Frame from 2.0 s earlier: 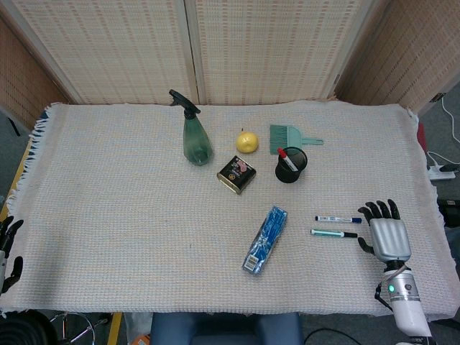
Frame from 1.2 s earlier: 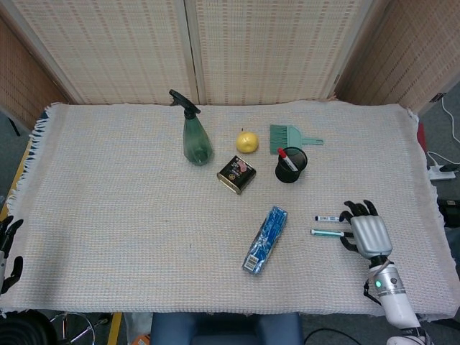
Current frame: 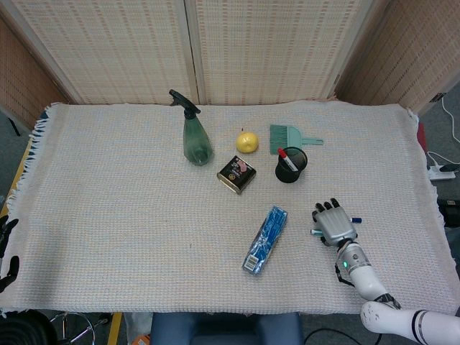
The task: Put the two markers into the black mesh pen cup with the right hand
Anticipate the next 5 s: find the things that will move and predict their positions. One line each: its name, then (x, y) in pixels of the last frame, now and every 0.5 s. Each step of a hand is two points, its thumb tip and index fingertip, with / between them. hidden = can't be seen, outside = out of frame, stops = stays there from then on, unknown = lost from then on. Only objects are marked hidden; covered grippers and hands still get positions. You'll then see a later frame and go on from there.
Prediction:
teal marker with black cap: (334, 234) (334, 234) (334, 234) (329, 232) (315, 219) (298, 187) (300, 155) (298, 154) (297, 159) stops
left robot hand: (16, 257)/(18, 220) (14, 256)/(17, 219) (14, 256)/(16, 219) (13, 255)/(15, 219) (12, 255)/(14, 218) (12, 255)/(13, 218) (9, 255)/(9, 218) stops
right robot hand: (322, 237)/(315, 220) (318, 236)/(313, 224) (318, 235)/(314, 226) (314, 232)/(311, 224) (301, 217)/(301, 206) (292, 185)/(295, 162) (297, 151)/(303, 139) (295, 150)/(299, 139) (294, 156)/(297, 142) (295, 157)/(291, 132) (308, 180)/(303, 152)

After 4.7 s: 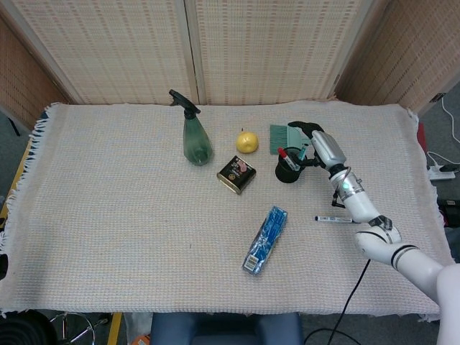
white marker with blue cap: (339, 219) (339, 219) (339, 219) (339, 219) (339, 219) (339, 219) (339, 219) (337, 214) (324, 198) (304, 170) (295, 155)
right robot hand: (292, 155)/(288, 124) (319, 197)/(312, 171) (346, 226)/(338, 199) (339, 226)/(332, 207) (330, 222)/(325, 207) (326, 222)/(321, 210) (321, 223)/(318, 215) (320, 217)/(318, 210) (309, 198)/(309, 190) (295, 166)/(297, 158) (291, 147)/(291, 140)

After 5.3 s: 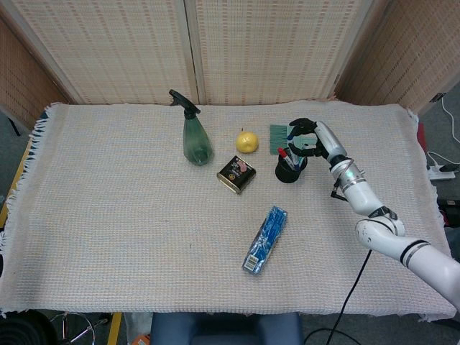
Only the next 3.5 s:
left robot hand: (0, 254)/(1, 219) (0, 256)/(0, 219) (0, 256)/(0, 219) (0, 256)/(0, 219) (1, 254)/(1, 219) (4, 253)/(4, 218) (10, 256)/(13, 221) (15, 258)/(19, 223)
right robot hand: (290, 144)/(290, 137) (290, 140)/(290, 134) (290, 148)/(291, 141) (287, 155)/(284, 137) (285, 149)/(283, 127) (298, 165)/(291, 137) (353, 218)/(350, 194) (384, 248)/(385, 217)

